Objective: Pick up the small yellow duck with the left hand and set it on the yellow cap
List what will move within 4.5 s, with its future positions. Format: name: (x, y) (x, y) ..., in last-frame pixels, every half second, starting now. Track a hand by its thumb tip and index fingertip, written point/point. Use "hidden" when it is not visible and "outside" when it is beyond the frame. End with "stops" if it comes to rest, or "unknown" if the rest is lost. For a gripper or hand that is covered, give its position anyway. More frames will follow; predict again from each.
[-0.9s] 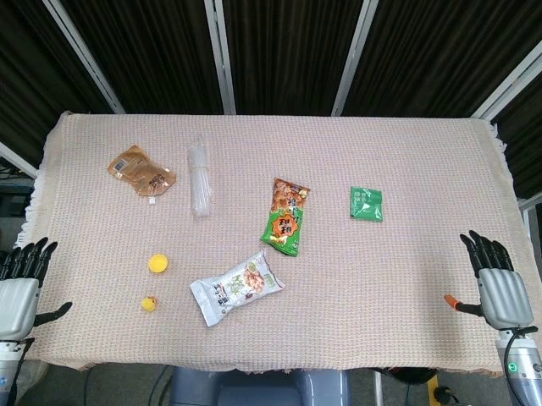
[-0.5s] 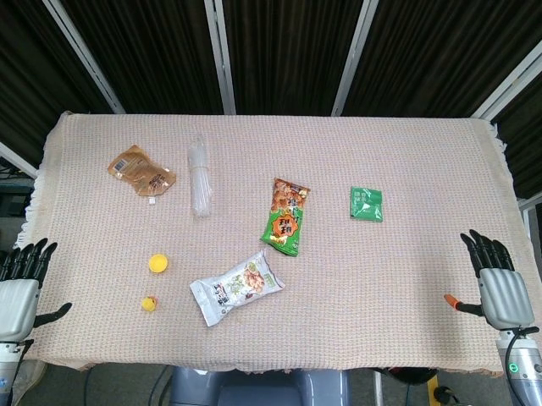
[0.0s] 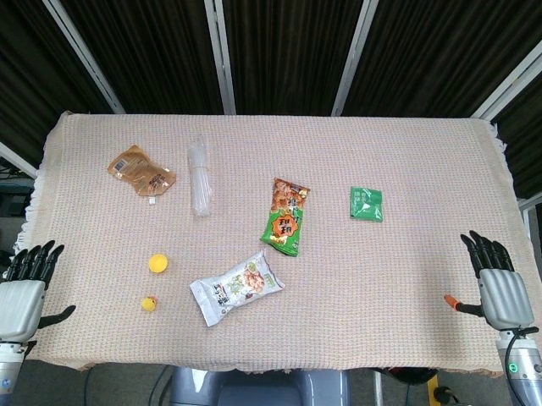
small yellow duck: (149, 304) (149, 304) (149, 304) (149, 304) (150, 304) (149, 283) (144, 261) (148, 263) (153, 261) (157, 263)
left robot hand: (75, 307)/(64, 246) (102, 314)/(105, 276) (129, 315)/(133, 284) (141, 315)/(146, 290) (149, 313)/(150, 296) (151, 291)/(149, 275) (144, 269)/(144, 254) (149, 271)/(148, 255) (153, 268)/(153, 253) (149, 267)/(154, 232)

